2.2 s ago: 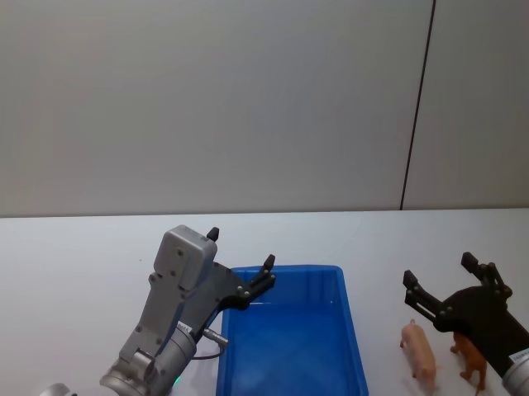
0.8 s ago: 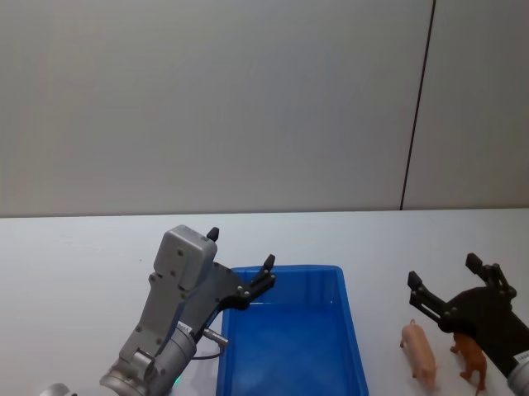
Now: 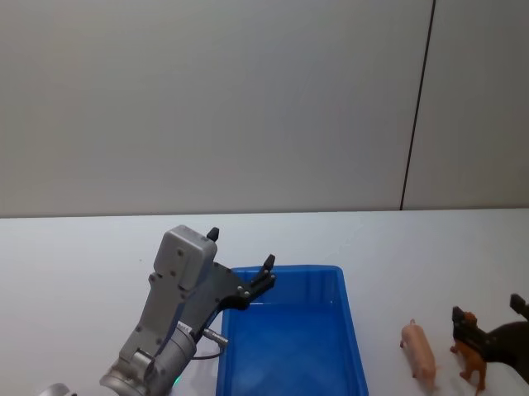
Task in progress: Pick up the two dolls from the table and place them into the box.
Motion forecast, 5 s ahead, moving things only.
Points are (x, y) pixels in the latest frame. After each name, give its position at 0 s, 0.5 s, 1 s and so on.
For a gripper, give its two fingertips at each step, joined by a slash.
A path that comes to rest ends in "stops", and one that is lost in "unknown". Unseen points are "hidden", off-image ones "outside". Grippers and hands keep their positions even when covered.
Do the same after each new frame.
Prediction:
brown toy lion: (469, 347) (469, 347) (470, 347) (470, 346) (457, 320) (436, 282) (384, 270) (317, 293) (267, 330) stops
robot's right gripper: (456, 314)/(511, 301) (463, 340)/(517, 329) (455, 348)/(504, 338) (457, 354)/(483, 349) (460, 338)/(477, 334) (438, 293)/(455, 288) (378, 278)/(393, 271) (314, 292)/(338, 277) (302, 299)/(343, 276) (336, 298)/(381, 276) (381, 310)/(430, 290)

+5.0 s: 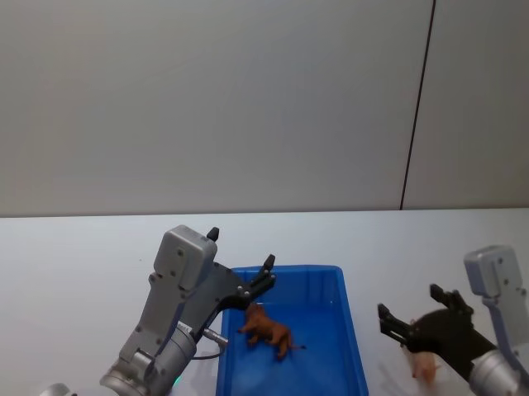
pink toy pig: (419, 353) (419, 353) (419, 353) (421, 347) (420, 314) (385, 281) (327, 282) (270, 354) (268, 356) stops
robot's left gripper: (215, 232)/(268, 258) (215, 232)/(268, 258) (215, 232)/(268, 258) (215, 232)/(267, 258) (215, 232)/(268, 258) (215, 232)/(268, 258) (215, 232)/(268, 258) (215, 232)/(268, 258) (215, 232)/(268, 258) (214, 233)/(267, 259) (188, 251)/(241, 274)
robot's right gripper: (381, 310)/(430, 290) (397, 337)/(446, 317) (400, 356)/(438, 341) (412, 358)/(429, 352) (417, 325)/(435, 318) (386, 281)/(404, 273) (325, 276)/(343, 267) (303, 283)/(340, 264) (340, 281)/(388, 262) (384, 280)/(435, 265) (397, 280)/(450, 267)

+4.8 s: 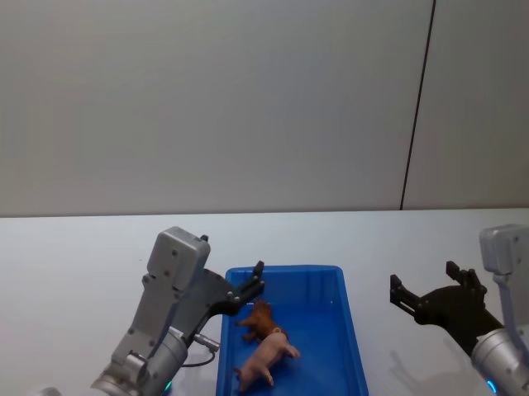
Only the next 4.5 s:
round blue toy: hidden (155, 380) (155, 380) (155, 380) (155, 373) (156, 355) (158, 337) (184, 314) (239, 301) hidden
robot's left gripper: (202, 241)/(255, 265) (160, 277)/(213, 298) (123, 327)/(176, 344) (122, 361)/(164, 375) (140, 378)/(161, 385) (139, 370)/(156, 375) (144, 334)/(157, 339) (173, 309)/(183, 313) (232, 278)/(245, 286) (260, 253)/(293, 278)

